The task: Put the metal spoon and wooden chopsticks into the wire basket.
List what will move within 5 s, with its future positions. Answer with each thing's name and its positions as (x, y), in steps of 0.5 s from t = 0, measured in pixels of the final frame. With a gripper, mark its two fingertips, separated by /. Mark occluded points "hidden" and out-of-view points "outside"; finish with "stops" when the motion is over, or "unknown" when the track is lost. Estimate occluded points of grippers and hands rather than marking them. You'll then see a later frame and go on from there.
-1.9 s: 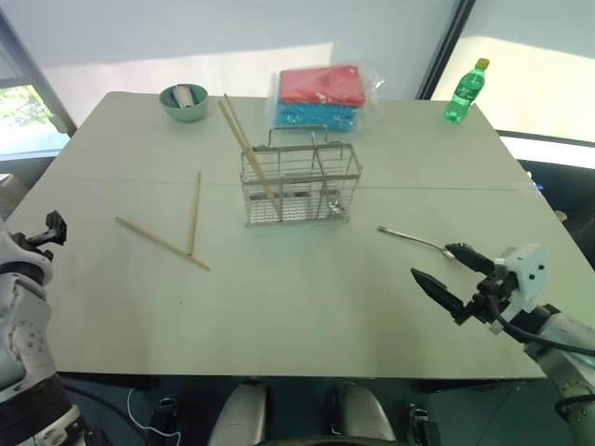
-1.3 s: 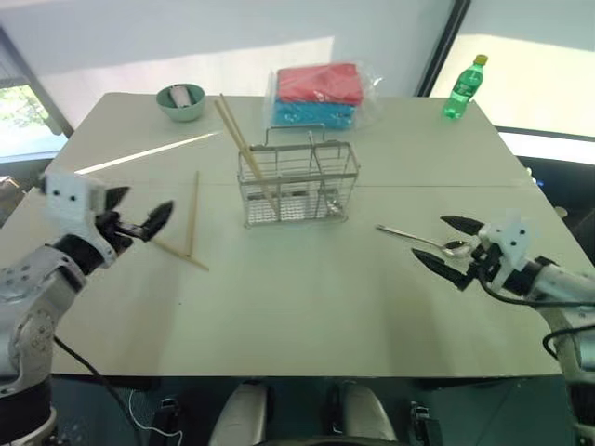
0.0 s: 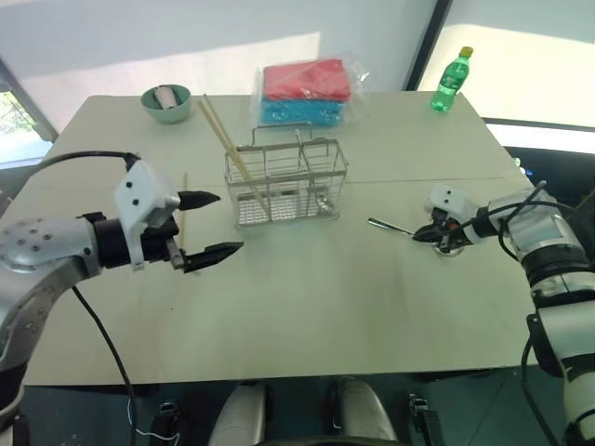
metal spoon: (417, 236) (421, 170) (329, 106) (326, 126) (326, 157) (326, 169) stops
wooden chopstick: (160, 244) (160, 244) (160, 244) (160, 244) (160, 244) (160, 244) (160, 244) (158, 246) (141, 199) (107, 74) (201, 62)
left gripper: (221, 198)/(244, 243) (220, 181)/(245, 226) (239, 170)/(263, 217) (181, 155)/(217, 184) (110, 136)/(159, 144) (76, 182)/(120, 178) (106, 220)/(134, 212) (118, 225)/(135, 218) (116, 160)/(122, 158) (93, 0)/(100, 0) (191, 0)/(197, 0)
right gripper: (413, 238)/(416, 233) (415, 176)/(417, 171) (326, 116)/(332, 112) (335, 135)/(345, 114) (352, 163)/(367, 120) (351, 209)/(364, 161) (343, 234)/(356, 188) (340, 239)/(355, 193) (343, 235)/(359, 190) (346, 229)/(363, 186) (344, 239)/(364, 198)

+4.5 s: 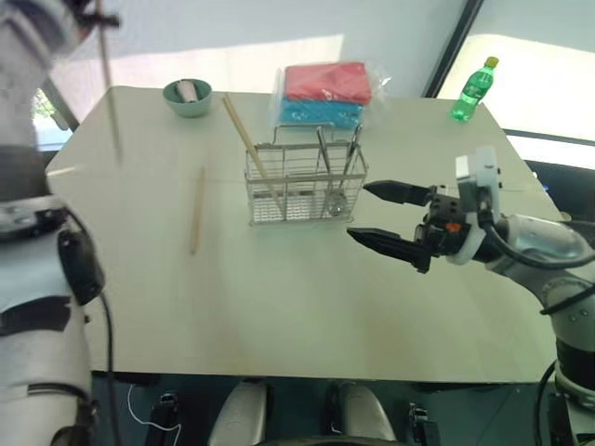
wooden chopstick: (107, 74) (201, 62) (250, 84) (259, 131) (262, 150) stops
wooden chopstick: (192, 214) (192, 214) (192, 214) hidden (192, 214) (192, 214) (192, 214) (195, 210) (185, 171) (228, 85) (256, 87)
left gripper: (93, 0)/(100, 0) (191, 0)/(197, 0) (237, 6)/(252, 7) (234, 22)/(272, 26) (195, 52)/(242, 52) (156, 142)/(198, 139) (178, 192)/(214, 189) (191, 192)/(197, 192) (178, 148)/(185, 148) (224, 45)/(230, 45) (250, 44)/(263, 44)
right gripper: (346, 229)/(363, 186) (344, 239)/(364, 198) (345, 241)/(368, 204) (352, 233)/(376, 197) (348, 228)/(373, 192) (338, 230)/(361, 193) (338, 243)/(363, 208) (344, 240)/(369, 206) (346, 237)/(370, 203) (349, 244)/(374, 211) (353, 241)/(379, 209)

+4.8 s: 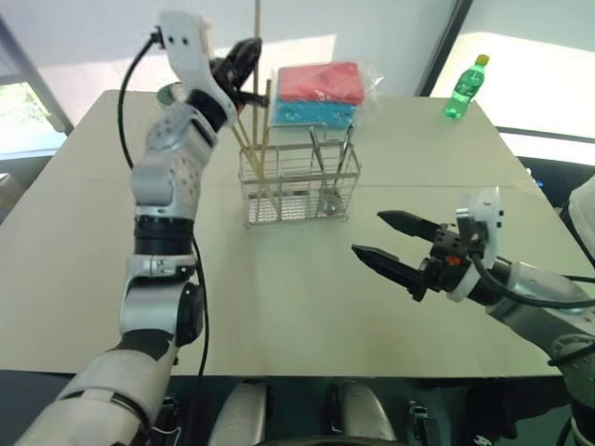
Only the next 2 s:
wooden chopstick: (256, 75) (258, 105) (260, 136) (260, 148) (260, 148)
left gripper: (255, 38)/(261, 38) (243, 53)/(266, 53) (232, 68)/(271, 68) (196, 96)/(236, 112) (164, 118)/(199, 151)
right gripper: (351, 245)/(377, 213) (356, 236)/(383, 204) (360, 226)/(388, 195) (369, 220)/(395, 188) (376, 217)/(401, 185)

